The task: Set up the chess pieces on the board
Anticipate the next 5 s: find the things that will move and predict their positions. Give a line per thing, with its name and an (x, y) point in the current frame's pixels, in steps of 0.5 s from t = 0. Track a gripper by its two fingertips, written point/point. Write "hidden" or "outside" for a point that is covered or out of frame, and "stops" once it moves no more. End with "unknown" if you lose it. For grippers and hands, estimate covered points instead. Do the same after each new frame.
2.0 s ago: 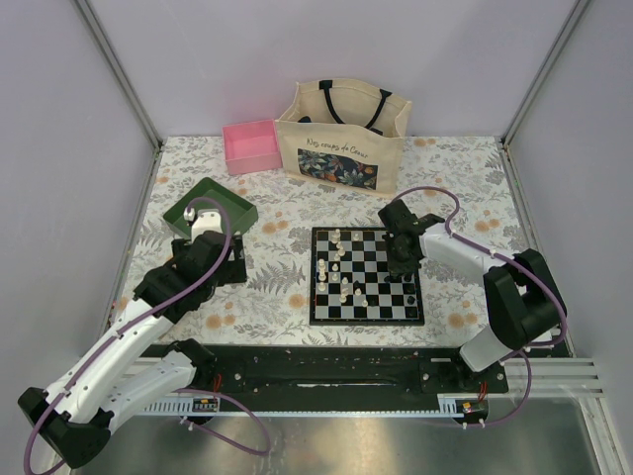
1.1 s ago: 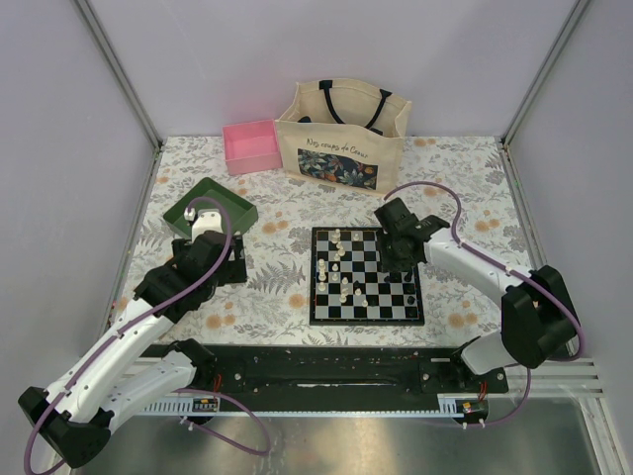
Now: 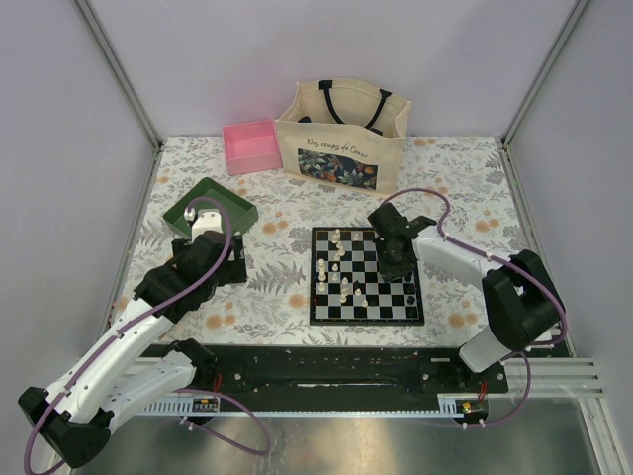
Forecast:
black pawn: (388, 279) (396, 288) (397, 290) (397, 290) (397, 290) (397, 290) hidden hidden hidden hidden (397, 290)
black pawn: (374, 300) (374, 300) (374, 300) (374, 300) (374, 300) (374, 300) (383, 301) (392, 301) (397, 300) stops
robot's right gripper: (387, 278)/(389, 278) (395, 287)/(397, 287) (395, 289)/(401, 288) (388, 284)/(397, 283) (370, 296)/(379, 295) (370, 301)/(377, 299) (375, 299)/(378, 299) (392, 303)/(394, 303) (397, 298)/(399, 298) (393, 300)/(403, 299) (374, 288)/(384, 286)

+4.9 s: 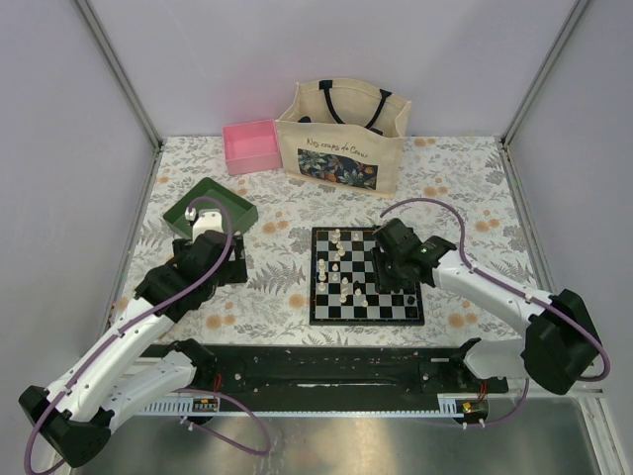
black pawn: (357, 285) (357, 285) (357, 285) (357, 285) (360, 281) (393, 304) (395, 309) stops
robot's right gripper: (376, 288)/(387, 287) (361, 284)/(372, 282) (355, 283)/(366, 281) (354, 282)/(362, 281) (359, 278)/(361, 278) (390, 301)/(392, 300) (396, 311)/(398, 311) (397, 310)/(401, 310) (382, 298)/(392, 298) (352, 262)/(363, 260) (341, 246)/(351, 244)

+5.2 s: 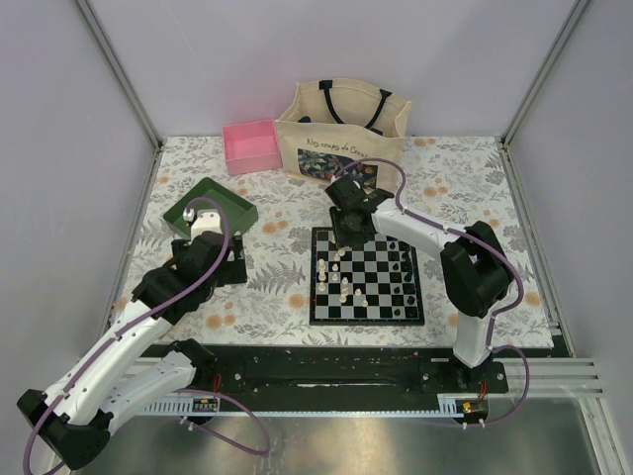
white bishop: (341, 251) (341, 251) (341, 250) (339, 243) (333, 241) (327, 248) (322, 255) stops
robot's right gripper: (341, 246)/(350, 245) (340, 247)/(347, 245) (342, 248)/(344, 247) (341, 238)/(343, 238) (327, 235)/(329, 235) (324, 245)/(326, 244) (321, 251)/(324, 251) (318, 249)/(325, 248) (314, 239)/(330, 234) (313, 226)/(344, 219) (337, 224)/(353, 224)

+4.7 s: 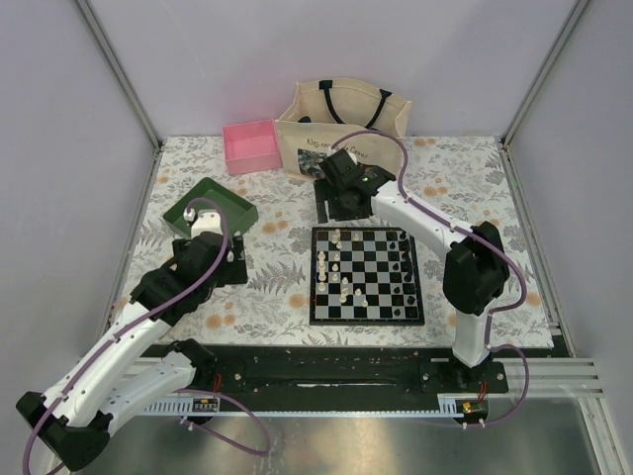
white knight: (334, 238) (334, 238) (334, 238) (334, 238) (334, 238) (334, 239) (325, 240) (322, 241) stops
robot's right gripper: (324, 220)/(350, 217) (335, 231)/(349, 230) (334, 232)/(343, 231) (331, 236)/(340, 234) (327, 238)/(338, 237) (332, 240)/(336, 239) (326, 238)/(327, 238) (323, 242)/(324, 242) stops

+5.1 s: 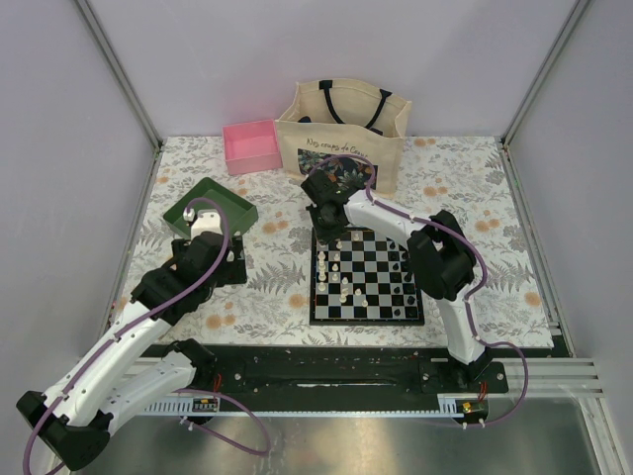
white rook: hidden hidden hidden hidden (337, 234) (337, 234) (337, 234) (337, 234) (332, 233) (324, 231) (321, 233)
robot's right gripper: (323, 243)/(325, 243) (323, 245)/(324, 245) (322, 245)/(326, 244) (320, 243)/(329, 241) (330, 226)/(340, 224) (331, 228)/(342, 226) (334, 229)/(342, 228) (335, 231)/(340, 230) (332, 230)/(335, 230) (323, 229)/(326, 228) (320, 230)/(324, 230)

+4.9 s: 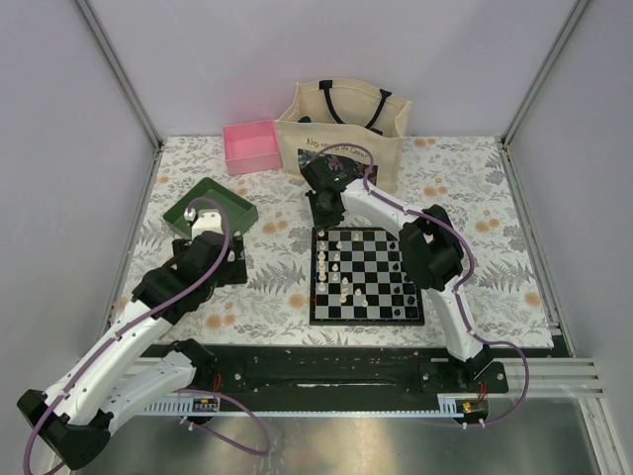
robot's right gripper: (320, 230)/(324, 229) (321, 231)/(324, 230) (321, 231)/(324, 231) (320, 234)/(326, 232) (325, 224)/(336, 222) (346, 266)/(358, 264) (340, 279)/(352, 277) (339, 285)/(353, 282) (338, 289)/(351, 287) stops

